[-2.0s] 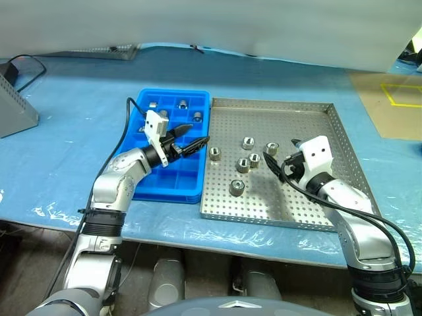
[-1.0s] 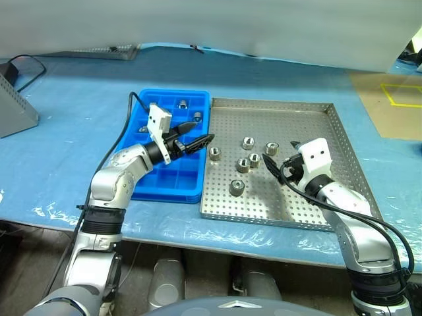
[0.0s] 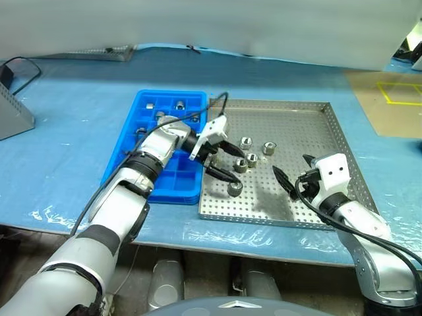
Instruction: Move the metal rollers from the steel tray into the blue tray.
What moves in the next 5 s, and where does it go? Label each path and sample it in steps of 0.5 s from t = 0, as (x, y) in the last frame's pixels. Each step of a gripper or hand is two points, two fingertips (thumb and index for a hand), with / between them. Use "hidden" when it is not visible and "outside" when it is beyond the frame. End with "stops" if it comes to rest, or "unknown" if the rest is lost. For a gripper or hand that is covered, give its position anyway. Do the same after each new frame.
metal roller: (235, 188) (234, 189) (233, 190) (231, 189) (242, 176) (201, 135) (170, 134) (158, 144) (149, 152) hidden hidden
metal roller: (245, 143) (243, 143) (241, 144) (239, 144) hidden (243, 144) (253, 145) (263, 147) (271, 149) (258, 146) (246, 144)
left gripper: (241, 182)/(245, 157) (237, 195)/(246, 170) (232, 208)/(243, 183) (235, 202)/(241, 188) (253, 189)/(255, 175) (214, 141)/(210, 129) (185, 133)/(174, 123) (177, 137)/(162, 127) (170, 137)/(154, 128) (216, 142)/(206, 127) (249, 152)/(245, 133)
right gripper: (272, 165)/(303, 155) (268, 179)/(297, 167) (267, 186)/(296, 173) (268, 186)/(297, 174) (265, 182)/(295, 171) (236, 162)/(257, 141) (216, 157)/(232, 132) (213, 160)/(226, 135) (212, 161)/(225, 136) (231, 161)/(250, 139) (246, 163)/(270, 146)

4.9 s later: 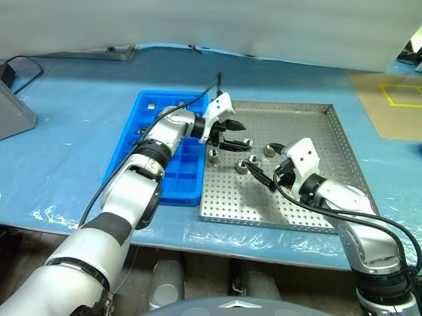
metal roller: (242, 167) (236, 165) (236, 165) (234, 169) (233, 172) (236, 171) (234, 172) (244, 174) (246, 169) (255, 161) (253, 154)
metal roller: (253, 161) (247, 161) (246, 161) (246, 166) (246, 171) (250, 168) (249, 168) (260, 171) (261, 166) (270, 159) (268, 154)
metal roller: (270, 150) (263, 148) stops
metal roller: (247, 144) (241, 144) hidden hidden (239, 144) stops
left gripper: (251, 147)/(246, 128) (244, 172)/(242, 153) (243, 175)/(240, 158) (241, 178)/(238, 162) (239, 181)/(237, 165) (243, 179)/(240, 165) (242, 181)/(240, 167) (252, 184)/(249, 169) (255, 178)/(252, 163) (265, 169)/(260, 154) (263, 161)/(259, 148)
right gripper: (244, 162)/(268, 144) (252, 167)/(279, 151) (253, 167)/(281, 151) (253, 167)/(280, 151) (252, 167)/(279, 151) (255, 173)/(275, 151) (258, 177)/(272, 149) (255, 175)/(265, 142) (256, 172)/(262, 151) (264, 165)/(268, 150) (262, 159)/(266, 145)

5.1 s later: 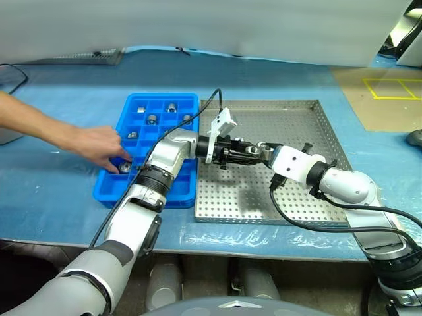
metal roller: (125, 167) (151, 93) (182, 135) (213, 176) (232, 199) (232, 194) (226, 190) (223, 190) (221, 190) (217, 190) (208, 190)
metal roller: (252, 153) (220, 136) (207, 133) (193, 131) (174, 133) (148, 144) (140, 147) (147, 149) (146, 156) (141, 157) (127, 163)
metal roller: (267, 153) (270, 164) (263, 152) (256, 139) (245, 132) (245, 134) (242, 134) (244, 135) (244, 135) (249, 140) (264, 149)
metal roller: (262, 148) (268, 149) hidden hidden (271, 152) hidden hidden hidden hidden hidden hidden
metal roller: (239, 143) (245, 144) (245, 144) (246, 145) (249, 145) hidden hidden hidden hidden hidden (243, 144)
left gripper: (262, 160)/(258, 147) (231, 141)/(224, 128) (217, 138)/(209, 126) (204, 135)/(194, 123) (184, 138)/(174, 125) (159, 147)/(147, 137) (151, 149)/(139, 140) (162, 149)/(147, 139) (171, 145)/(154, 132) (201, 139)/(188, 123) (253, 155)/(246, 133)
right gripper: (261, 159)/(265, 144) (263, 167)/(269, 155) (255, 155)/(261, 143) (246, 142)/(254, 131) (233, 135)/(241, 125) (233, 137)/(243, 128) (230, 136)/(240, 127) (232, 137)/(241, 128) (232, 137)/(241, 128) (237, 141)/(247, 132) (253, 151)/(263, 142)
human hand: (118, 172)/(131, 160) (146, 94)/(153, 90) outside outside outside outside outside outside outside outside outside

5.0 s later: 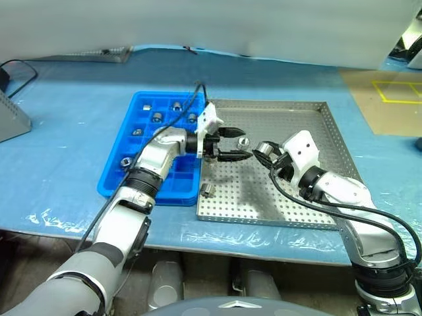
metal roller: (264, 149) (263, 146) (262, 143) (260, 146) (259, 149) (258, 147) (258, 146) (259, 145) (245, 136) (183, 120) (167, 124)
metal roller: hidden hidden hidden hidden hidden hidden hidden hidden (263, 148) (268, 150) (274, 152)
metal roller: (243, 144) (244, 143) (245, 143) hidden (242, 143) hidden hidden hidden (240, 144) (245, 144) (251, 145)
left gripper: (253, 155)/(246, 133) (257, 158)/(251, 140) (262, 161)/(256, 147) (268, 151)/(259, 139) (264, 159)/(257, 145) (265, 155)/(258, 142) (266, 153)/(259, 141) (266, 151)/(260, 140) (254, 139)/(246, 130) (190, 123)/(180, 115) (175, 128)/(164, 119)
right gripper: (253, 151)/(263, 142) (254, 148)/(263, 137) (255, 146)/(262, 132) (254, 152)/(258, 136) (254, 155)/(257, 139) (253, 153)/(256, 139) (253, 153)/(256, 138) (249, 155)/(256, 135) (249, 152)/(262, 131) (243, 130)/(260, 111) (237, 132)/(253, 113)

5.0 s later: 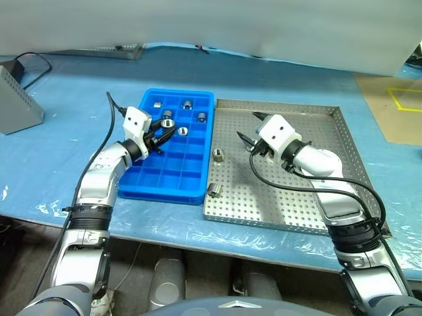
metal roller: (214, 190) (214, 190) (214, 190) (209, 190) (208, 191) (213, 190) (218, 189) (215, 137) (165, 157) (151, 166) (146, 170)
metal roller: hidden hidden hidden hidden hidden hidden hidden (131, 159) (145, 153) (160, 149) hidden
metal roller: (167, 124) (158, 140) (159, 145) hidden hidden (157, 145) (159, 145) (155, 147) (167, 142) (183, 139) (176, 139)
metal roller: (274, 152) (273, 152) (274, 152) (268, 149) (267, 149) (274, 151) (275, 151) hidden (288, 155) (301, 162) hidden
metal roller: (251, 145) (251, 145) (251, 145) (245, 144) (244, 144) (251, 145) (252, 145) hidden (263, 147) (277, 152) hidden
left gripper: (175, 128)/(164, 119) (166, 141)/(154, 135) (170, 141)/(155, 132) (210, 155)/(204, 139) (197, 167)/(194, 147) (189, 182)/(186, 162) (187, 177)/(183, 158) (165, 152)/(156, 136) (138, 169)/(126, 155) (146, 170)/(134, 155) (173, 151)/(164, 136)
right gripper: (237, 132)/(253, 113) (239, 136)/(255, 118) (240, 136)/(255, 118) (239, 182)/(251, 162) (212, 186)/(222, 169) (208, 199)/(215, 180) (215, 197)/(220, 184) (209, 145)/(216, 134) (163, 165)/(168, 154) (152, 174)/(154, 156) (190, 154)/(198, 133)

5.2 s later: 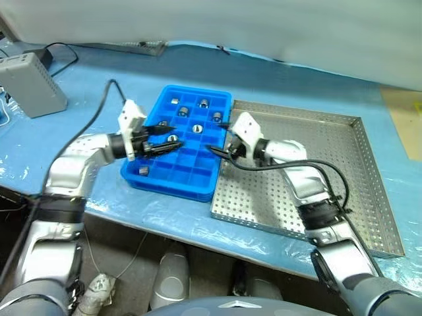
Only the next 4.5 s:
metal roller: (144, 171) hidden hidden hidden hidden (134, 176) (141, 172) (144, 171) (132, 176) (128, 178)
metal roller: hidden hidden hidden hidden hidden (139, 153) (147, 151) (152, 149) hidden hidden
metal roller: (173, 139) hidden hidden hidden hidden (164, 140) (171, 139) (173, 139) hidden hidden
metal roller: hidden (268, 149) (270, 149) (246, 145) (214, 139) (190, 140) (188, 151) (186, 158) (177, 159) (173, 159)
metal roller: hidden (244, 144) (244, 144) hidden hidden hidden hidden (268, 149) (248, 144) (249, 143)
left gripper: (184, 143)/(176, 128) (218, 147)/(211, 130) (224, 151)/(217, 134) (207, 146)/(199, 130) (187, 140)/(177, 124) (165, 136)/(154, 123) (164, 137)/(152, 123) (175, 138)/(165, 123) (199, 137)/(192, 122) (205, 139)/(198, 124)
right gripper: (206, 146)/(216, 124) (241, 142)/(259, 128) (255, 149)/(270, 140) (234, 147)/(246, 138) (204, 143)/(213, 132) (181, 145)/(188, 132) (176, 156)/(183, 140) (192, 151)/(200, 133) (226, 140)/(239, 126) (238, 143)/(252, 134)

